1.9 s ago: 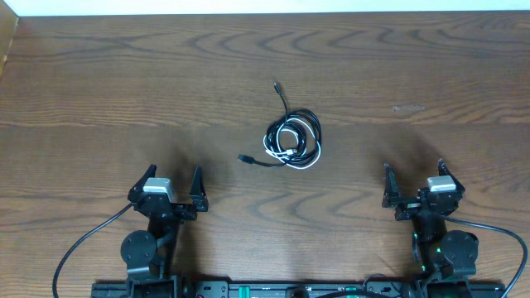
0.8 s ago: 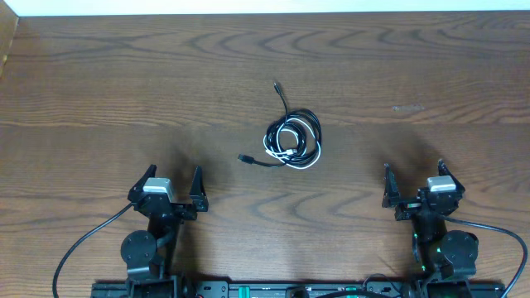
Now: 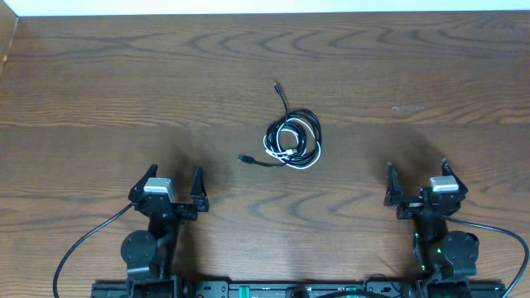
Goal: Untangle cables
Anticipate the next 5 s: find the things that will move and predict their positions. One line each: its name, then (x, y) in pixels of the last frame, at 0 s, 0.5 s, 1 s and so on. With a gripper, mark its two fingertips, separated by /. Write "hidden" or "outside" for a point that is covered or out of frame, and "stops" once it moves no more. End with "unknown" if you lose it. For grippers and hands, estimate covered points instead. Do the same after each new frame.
black USB cable: (290, 136) (290, 136) (290, 136) (290, 136) (290, 136) (290, 136) (290, 136) (290, 136) (292, 135) (294, 134) (287, 118)
thin black cable: (294, 137) (294, 137) (294, 137) (294, 137) (294, 137) (294, 137) (294, 137) (294, 136) (296, 135) (298, 134) (287, 126)
white cable: (292, 146) (292, 146) (292, 146) (292, 146) (292, 146) (292, 146) (292, 146) (293, 145) (295, 143) (297, 141) (290, 130)
robot's left gripper: (158, 166)/(200, 169) (159, 167)/(201, 169) (167, 158)/(207, 163) (178, 134)/(215, 139) (170, 110)/(210, 112) (193, 102)/(231, 102) (233, 104)/(259, 107) (262, 115)/(281, 119) (269, 125)/(283, 128) (276, 125)/(278, 125) (276, 80)/(278, 80)
robot's right gripper: (392, 167)/(440, 163) (393, 166)/(440, 163) (387, 168)/(434, 160) (391, 155)/(439, 145) (393, 119)/(434, 109) (381, 99)/(410, 89) (380, 103)/(405, 96) (382, 106)/(408, 101) (382, 106)/(408, 102) (382, 107)/(407, 103) (355, 103)/(377, 95)

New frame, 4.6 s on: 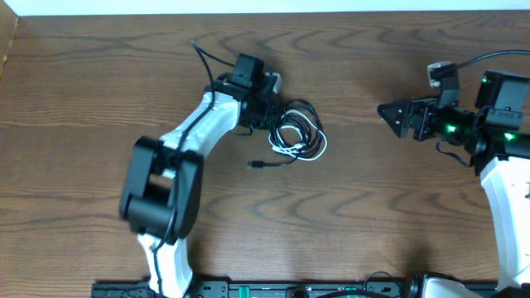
black USB cable: (293, 131) (285, 115) (277, 99) (274, 93) (270, 96) (266, 99) (284, 84) (289, 119) (278, 142) (275, 146) (275, 146)
thin black cable: (297, 132) (284, 124) (270, 117) (265, 117) (264, 118) (262, 117) (291, 110) (329, 149) (338, 170) stops
white cable: (297, 138) (288, 128) (279, 117) (275, 118) (273, 122) (272, 123) (304, 114) (315, 138) (296, 147) stops
robot's left gripper: (277, 119)/(279, 119) (276, 80)/(278, 80) (274, 54)/(276, 54) (259, 21)/(261, 21) outside outside outside (148, 32)/(150, 31) (159, 78)/(165, 76) (194, 85)/(234, 84) (285, 131)/(313, 137)
robot's right gripper: (378, 108)/(403, 104) (351, 102)/(372, 94) (343, 94)/(368, 89) (318, 93)/(341, 86) (302, 108)/(324, 99) (276, 124)/(284, 118) (319, 110)/(319, 110) (336, 90)/(336, 90) (344, 82)/(344, 82) (393, 90)/(415, 97) (396, 98)/(419, 105)

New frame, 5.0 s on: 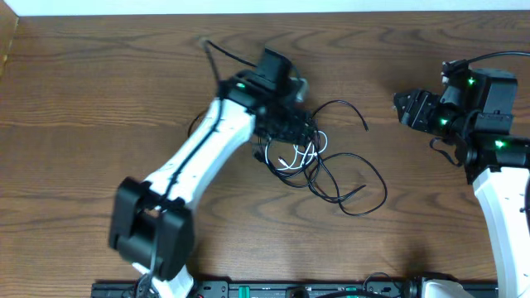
black USB cable: (275, 146) (281, 129) (286, 113) (290, 105) (291, 108) (292, 112) (292, 115) (292, 116) (292, 116) (290, 118) (294, 132)
thin black cable: (338, 170) (319, 140) (301, 110) (291, 94) (292, 99) (294, 103) (295, 106) (296, 108) (296, 109) (296, 112) (299, 118)
white cable: (296, 147) (300, 120) (304, 94) (306, 83) (306, 94) (306, 105) (306, 114) (305, 118) (305, 120) (308, 136) (314, 146)
robot's left gripper: (285, 131)/(313, 137) (309, 147)/(319, 148) (301, 97)/(302, 97) (298, 81)/(300, 81) (298, 82)/(300, 82) (296, 84)/(298, 85) (292, 91)/(293, 91) (292, 93)/(293, 93) (291, 93)/(293, 93) (287, 97)/(294, 97) (287, 103)/(292, 103)
robot's right gripper: (396, 98)/(419, 105) (394, 103)/(418, 111) (390, 104)/(414, 111) (351, 100)/(372, 100) (332, 105)/(352, 101) (332, 106)/(352, 103) (332, 108)/(353, 106) (333, 110)/(354, 108) (335, 113)/(356, 112) (338, 114)/(359, 113) (343, 119)/(365, 120)

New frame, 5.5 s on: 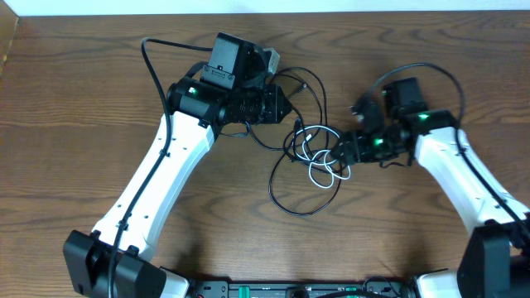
robot's left gripper: (281, 107)/(290, 107) (263, 100)/(273, 99) (263, 100)/(273, 99) (261, 100)/(275, 99) (259, 104)/(275, 103) stops
robot's right gripper: (329, 156)/(350, 153) (316, 177)/(331, 170) (313, 158)/(313, 158) (357, 55)/(357, 55) (355, 93)/(360, 93) (344, 103)/(344, 103) (357, 111)/(357, 111) (363, 101)/(363, 101) (363, 100)/(363, 100) (363, 99)/(363, 100) (357, 101)/(357, 101)

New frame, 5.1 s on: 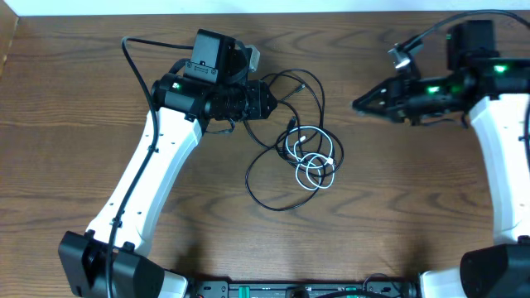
black USB cable: (289, 147) (289, 147) (289, 147) (289, 147) (289, 147) (289, 148) (290, 149) (290, 150) (294, 147) (298, 144) (301, 141)
white cable: (311, 158) (311, 158) (311, 158) (311, 158) (311, 158) (312, 160) (312, 161) (313, 163) (321, 147) (328, 132) (336, 116)
robot's left gripper: (259, 104)/(275, 103) (251, 103)/(267, 100) (241, 100)/(257, 96) (241, 100)/(257, 96) (241, 101)/(257, 97) (241, 101)/(257, 97) (241, 101)/(257, 97) (241, 101)/(257, 97) (241, 101)/(257, 97) (254, 106)/(272, 103) (298, 113)/(322, 113)
robot's right gripper: (352, 106)/(352, 106) (337, 133)/(344, 133) (327, 149)/(334, 149) (320, 155)/(336, 156) (318, 158)/(336, 159) (319, 163)/(333, 163) (324, 167)/(324, 167) (328, 154)/(328, 154) (322, 98)/(322, 98) (388, 25)/(388, 25) (407, 29)/(407, 29)

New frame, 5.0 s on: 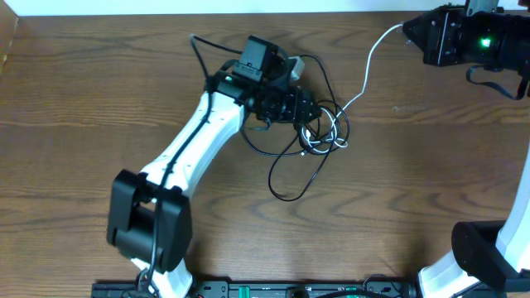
black USB cable: (301, 141) (302, 141) (302, 141) (300, 143) (289, 125) (271, 109) (268, 103) (268, 94) (256, 99) (248, 108) (253, 108)
thin black cable: (310, 121) (310, 121) (312, 121) (307, 121) (284, 111) (261, 102) (251, 99) (251, 91) (243, 92) (237, 100) (242, 100)
white cable: (336, 116) (336, 117) (337, 118) (338, 121) (329, 116) (318, 92) (316, 70) (319, 65) (302, 72) (280, 82) (265, 87)
robot's left gripper: (298, 113)/(322, 113) (315, 104)/(339, 101) (320, 103)/(345, 101) (331, 116)/(348, 115) (333, 121)/(334, 121) (270, 81)/(272, 81) (251, 50)/(253, 50) (222, 41)/(223, 41) (224, 42)/(225, 41) (239, 40)/(241, 39) (243, 34)/(244, 33)
robot's right gripper: (407, 29)/(407, 29) (407, 32)/(407, 32) (407, 35)/(407, 35) (408, 37)/(408, 37) (410, 40)/(410, 40) (448, 35)/(448, 35) (481, 33)/(481, 33) outside (455, 57)/(475, 65) (399, 52)/(433, 57) (389, 52)/(419, 57)

